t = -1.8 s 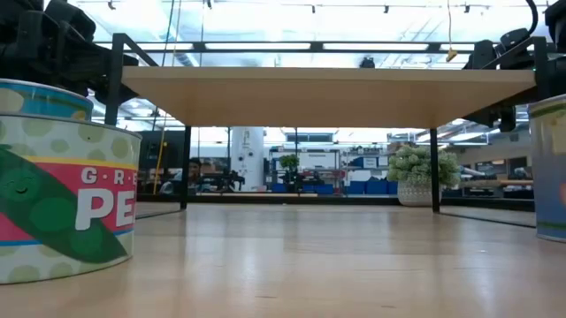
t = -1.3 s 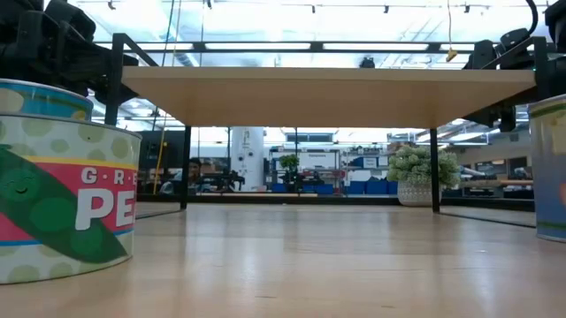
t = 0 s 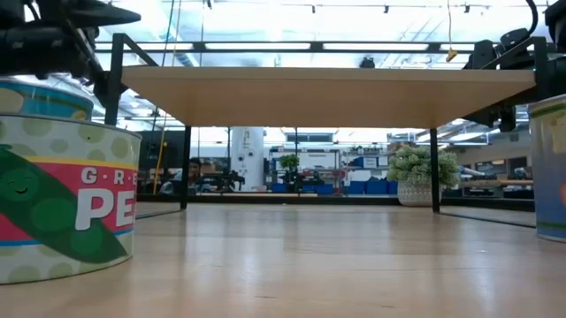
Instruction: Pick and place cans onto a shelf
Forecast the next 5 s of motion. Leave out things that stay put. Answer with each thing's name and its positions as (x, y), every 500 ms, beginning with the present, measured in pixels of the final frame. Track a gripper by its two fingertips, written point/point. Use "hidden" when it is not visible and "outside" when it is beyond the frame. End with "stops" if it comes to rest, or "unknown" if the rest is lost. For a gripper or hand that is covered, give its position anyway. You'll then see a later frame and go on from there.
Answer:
carrots can: (32, 166) (32, 166) (32, 166) (32, 166) (32, 166) (32, 166) (32, 166) (32, 166) (32, 166) (32, 166) (44, 102)
robot's left gripper: (159, 73)/(143, 25) (157, 53)/outside (155, 45)/outside (155, 69)/(146, 18) (147, 26)/outside (80, 1)/outside outside outside (25, 128)/outside (55, 147)/(23, 140) (53, 125)/(46, 103)
robot's right gripper: (430, 92)/(444, 113) (430, 92)/(444, 112) (454, 30)/(449, 69) (464, 18)/(454, 59) (450, 11)/(447, 51) outside/(446, 37) outside/(431, 38) outside/(429, 34) outside/(428, 32) stops

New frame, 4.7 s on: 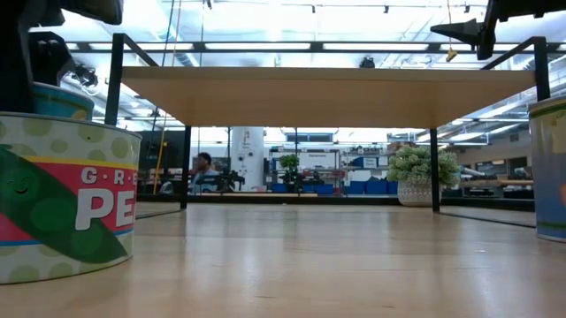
carrots can: (33, 166) (51, 60) (115, 57) (179, 54) (242, 50) (238, 38) (204, 44) (213, 51) (213, 60) (212, 64) (210, 67)
robot's left gripper: (57, 148)/(35, 140) (70, 67)/(68, 13) outside (252, 29)/outside (232, 62)/(259, 49) (228, 44)/(252, 31) (197, 43)/(224, 23) (206, 66)/(236, 51) (207, 73)/(236, 58) (206, 76)/(237, 63) (207, 76)/(236, 67)

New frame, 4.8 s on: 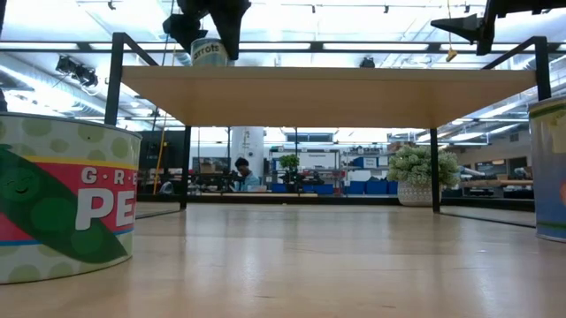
robot's left gripper: (207, 76)/(236, 66) (213, 73)/(241, 63) outside outside outside outside outside outside stops
robot's right gripper: outside/(429, 24) outside/(429, 24) outside/(428, 21) outside outside outside outside outside outside outside outside

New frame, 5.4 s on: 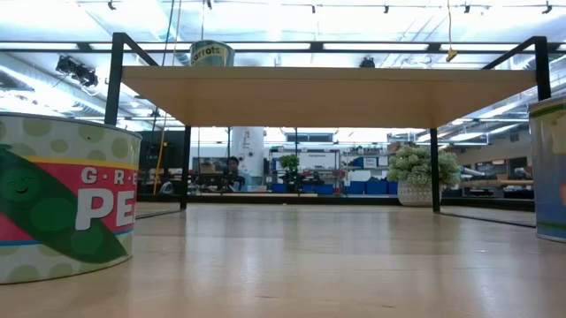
blue peas can: hidden hidden (483, 0) (423, 20) (404, 30) (406, 33) (407, 34) (374, 31) (339, 30) (326, 29) (322, 29)
robot's left gripper: outside outside outside outside outside outside outside outside outside (264, 27)/(283, 5) (269, 44)/(289, 27)
robot's right gripper: outside outside outside outside/(410, 19) outside/(394, 34) outside/(385, 13) outside/(428, 8) (411, 48)/(400, 56) (369, 22)/(362, 43) (377, 4)/(374, 35) (361, 25)/(363, 51)

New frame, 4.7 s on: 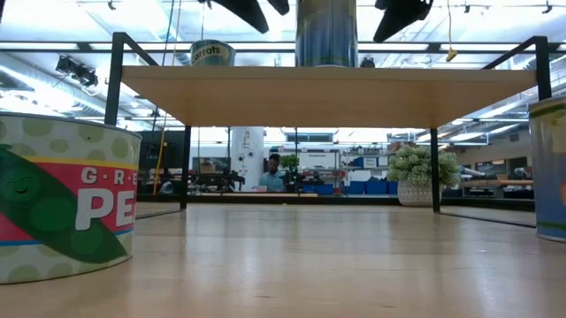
blue peas can: (326, 29) (318, 29) (315, 29) (311, 29) (310, 29) (302, 30) (288, 31) (282, 32) stops
robot's left gripper: (267, 41)/(288, 25) (268, 39)/(287, 19) (255, 42)/(275, 29) (263, 43)/(283, 29) (251, 39)/(269, 20) (255, 12)/outside outside outside outside outside (299, 9)/outside
robot's right gripper: (380, 11)/(378, 42) (341, 29)/(346, 52) (361, 20)/(361, 54) (343, 22)/(348, 51) (340, 42)/(345, 64) (351, 39)/(355, 66) (360, 48)/(361, 75) (393, 39)/(388, 65) (415, 30)/(408, 58) stops

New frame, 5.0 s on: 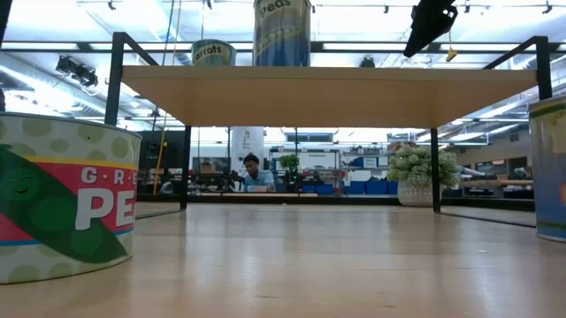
blue peas can: (282, 32) (281, 31) (280, 30) (279, 29) (275, 28) (250, 29) (221, 31) (191, 32) (185, 30) stops
robot's left gripper: (299, 9)/outside (298, 20)/outside (295, 35)/outside (285, 41)/(275, 7) (284, 41)/(277, 11) (237, 40)/(225, 11) (205, 39)/(186, 13) (197, 43)/(176, 15) (184, 44)/(161, 15) (184, 40)/(161, 7) (201, 15)/outside
robot's right gripper: (414, 32)/(406, 57) (413, 31)/(407, 57) (412, 31)/(406, 57) (410, 32)/(405, 57) (410, 32)/(405, 57) (410, 32)/(404, 56) (410, 29)/(405, 55) (409, 28)/(404, 54) (405, 24)/(401, 52) stops

